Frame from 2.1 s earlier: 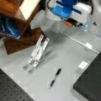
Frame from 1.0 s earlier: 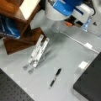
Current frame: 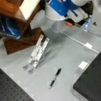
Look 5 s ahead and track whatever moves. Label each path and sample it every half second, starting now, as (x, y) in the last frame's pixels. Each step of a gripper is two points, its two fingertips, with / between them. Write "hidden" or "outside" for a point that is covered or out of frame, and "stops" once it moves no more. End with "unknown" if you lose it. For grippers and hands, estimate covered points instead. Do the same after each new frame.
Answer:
gripper: (53, 4)/(64, 15) outside/(58, 11) outside/(49, 6) outside/(43, 1) outside outside outside/(44, 1) outside/(46, 2) outside/(48, 2) outside/(48, 2) outside/(48, 1)

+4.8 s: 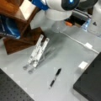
cream-colored book: (30, 3) (30, 3) (30, 3) (31, 4) (32, 5) (35, 6) (38, 12) (42, 19) (42, 25) (42, 31) (42, 37)
gripper: outside/(48, 2) outside outside outside outside outside outside/(48, 0) (52, 8)/(53, 8) (53, 16)/(54, 17) (52, 25)/(52, 26) (51, 32)/(52, 32)

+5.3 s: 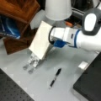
cream-colored book: (42, 40) (42, 42) (40, 47) (38, 52) (37, 54) stops
gripper: (51, 35)/(52, 36) (52, 37)/(53, 38) (51, 37)/(52, 38) (48, 36)/(54, 38) (49, 34)/(56, 38) (58, 34)/(65, 40) (64, 28)/(72, 37) (71, 22)/(81, 32) (69, 22)/(82, 28) (74, 22)/(86, 27) (85, 22)/(98, 27)

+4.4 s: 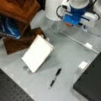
gripper: (72, 22)/(84, 27) (83, 22)/(96, 26) (86, 23)/(99, 27) (85, 24)/(98, 28) (87, 25)/(95, 28) (88, 29)/(89, 29) (87, 34)/(87, 34) (86, 36)/(86, 36) (85, 39)/(85, 39) (85, 41)/(85, 41) (86, 43)/(86, 43)

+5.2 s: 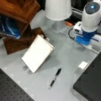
gripper: (87, 44)/(87, 44) (87, 44)/(87, 44) (86, 44)/(86, 44) (85, 44)/(85, 44) (85, 41)/(85, 41) (85, 39)/(85, 39) (86, 36)/(86, 36) (86, 33)/(89, 35) (83, 30)/(94, 34) (82, 29)/(94, 34) (80, 35)/(93, 40)

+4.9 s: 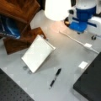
gripper: (80, 34)/(93, 39) (81, 40)/(95, 43) (80, 46)/(93, 48) (76, 55)/(89, 56) (75, 62)/(86, 62) (76, 63)/(87, 63) (78, 64)/(88, 63) (79, 66)/(89, 63) (80, 66)/(89, 63) (80, 66)/(89, 64) (81, 66)/(87, 64)

